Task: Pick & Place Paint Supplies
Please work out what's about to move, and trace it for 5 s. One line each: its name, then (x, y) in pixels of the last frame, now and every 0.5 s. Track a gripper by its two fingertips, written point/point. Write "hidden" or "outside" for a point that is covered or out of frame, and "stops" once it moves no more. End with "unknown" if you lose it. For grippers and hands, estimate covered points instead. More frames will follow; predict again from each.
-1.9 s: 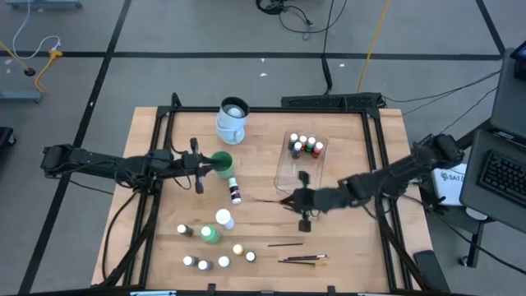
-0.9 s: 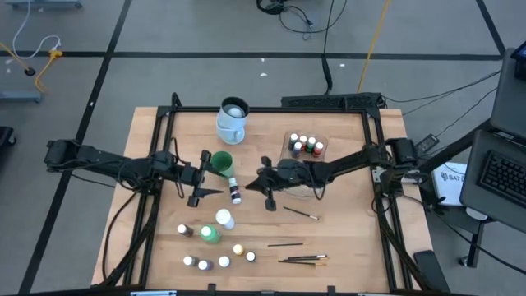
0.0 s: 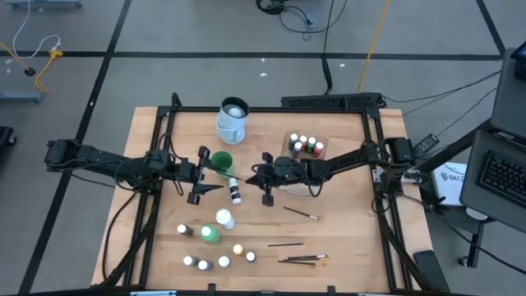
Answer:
thin black paintbrush: (231, 176) (231, 176) (230, 172) (223, 156) (216, 153) hidden hidden hidden (225, 166) stops
robot's left gripper: (226, 172)/(223, 186) (225, 175)/(224, 180) (227, 173)/(227, 173) (221, 154)/(222, 154) (217, 154)/(217, 154) (229, 157)/(229, 157) (236, 157)/(236, 157) (231, 151)/(233, 158) (223, 170)/(223, 175) (212, 173)/(212, 173) (213, 168)/(213, 168)
robot's right gripper: (245, 180)/(245, 180) (246, 180)/(246, 180) (247, 180)/(247, 180) (252, 195)/(252, 191) (253, 202)/(253, 197) (254, 208)/(254, 204) (257, 210)/(256, 206) (256, 210)/(256, 205) (259, 199)/(259, 197) (297, 212)/(297, 212) (298, 245)/(298, 242)

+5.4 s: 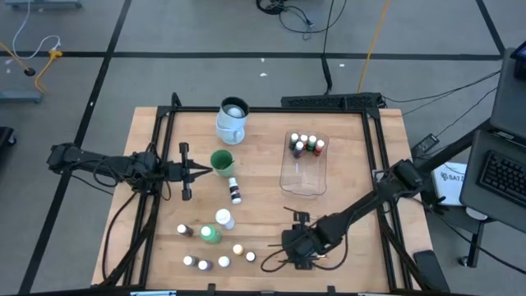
thin black paintbrush: (288, 244) (288, 244) (288, 243) (287, 237) (279, 227) (262, 214) (246, 200) (236, 191) stops
robot's left gripper: (213, 169)/(213, 170) (213, 169)/(213, 170) (213, 169)/(213, 170) (213, 169)/(213, 171) (213, 169)/(213, 171) (213, 170)/(213, 171) (215, 182)/(215, 183) (219, 188)/(217, 196) (224, 187)/(218, 204) (228, 191)/(222, 205) (229, 190)/(229, 191)
robot's right gripper: (291, 249)/(291, 240) (303, 251)/(303, 242) (307, 243)/(308, 236) (306, 238)/(306, 237) (291, 227)/(291, 227) (262, 199)/(262, 199) (243, 185)/(243, 185) stops

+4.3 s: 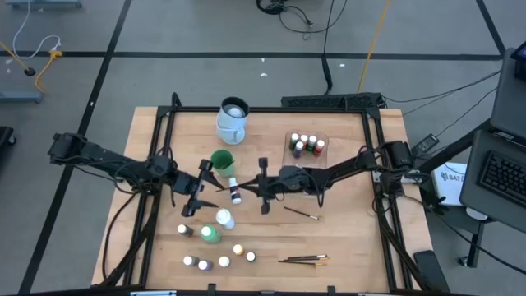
thin black paintbrush: (234, 188) (234, 188) (232, 185) (222, 164) (223, 159) hidden hidden hidden (228, 162) stops
robot's left gripper: (225, 190)/(218, 207) (231, 188)/(228, 195) (228, 188)/(228, 188) (221, 159)/(221, 160) (227, 152)/(227, 153) (235, 150)/(235, 150) (238, 150)/(238, 151) (224, 141)/(227, 149) (210, 157)/(210, 158) (213, 157)/(213, 157) (212, 153)/(212, 154)
robot's right gripper: (239, 183)/(239, 183) (240, 181)/(240, 181) (241, 185)/(241, 185) (248, 215)/(247, 206) (267, 219)/(267, 214) (278, 202)/(278, 202) (278, 204)/(278, 204) (279, 204)/(279, 204) (278, 204)/(278, 204) (281, 202)/(281, 202) (305, 231)/(305, 231)

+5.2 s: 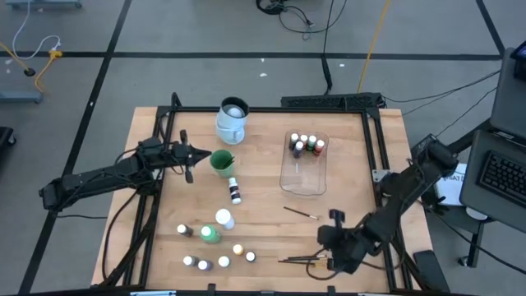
black paintbrush with tan bristles: (306, 259) (306, 259) (306, 259) (306, 259) (306, 259) (306, 259) (306, 259) (306, 259) (306, 259) (307, 255) (286, 242)
robot's right gripper: (317, 242)/(317, 242) (324, 248)/(326, 240) (314, 266)/(315, 259) (322, 275)/(325, 267) (328, 272)/(331, 265) (327, 267)/(329, 261) (324, 266)/(326, 260) (321, 264)/(323, 259) (318, 263)/(320, 258) (323, 263)/(323, 263) (313, 258)/(313, 258)

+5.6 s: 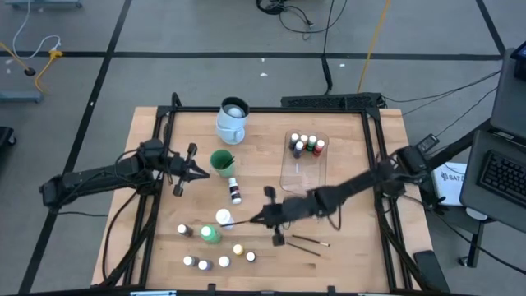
black paintbrush with tan bristles: (244, 222) (248, 196) (255, 194) (257, 195) (255, 192) (253, 189) (253, 189) (253, 188) (248, 182) (238, 170) (228, 159)
robot's left gripper: (211, 177)/(210, 178) (212, 158)/(212, 159) (217, 169)/(217, 170) (242, 183)/(240, 190) (252, 187)/(246, 206) (251, 189)/(245, 208) (253, 181)/(249, 200) (252, 185)/(251, 193) (246, 181)/(246, 182) (240, 177)/(240, 177) (230, 156)/(230, 156)
robot's right gripper: (249, 220)/(249, 220) (251, 186)/(251, 186) (258, 194)/(258, 194) (256, 187)/(256, 187) stops

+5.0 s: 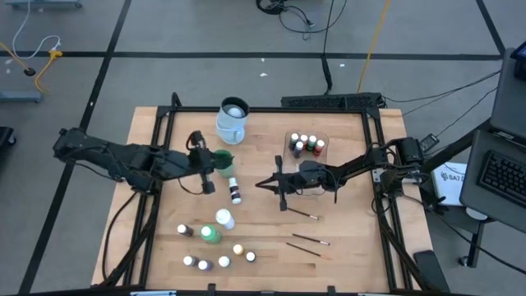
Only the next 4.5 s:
robot's left gripper: (230, 156)/(230, 156) (233, 151)/(233, 151) (230, 150)/(230, 150) (231, 147)/(234, 154) (210, 141)/(212, 146) (214, 151)/(214, 151) (203, 150)/(203, 150) (204, 158)/(204, 158) stops
robot's right gripper: (255, 184)/(255, 183) (255, 184)/(255, 183) (255, 184)/(255, 183) (255, 183)/(255, 183) (255, 185)/(255, 185) (260, 184)/(260, 184) (287, 189)/(287, 189) (298, 193)/(298, 193) (313, 225)/(313, 225) (314, 244)/(315, 242)

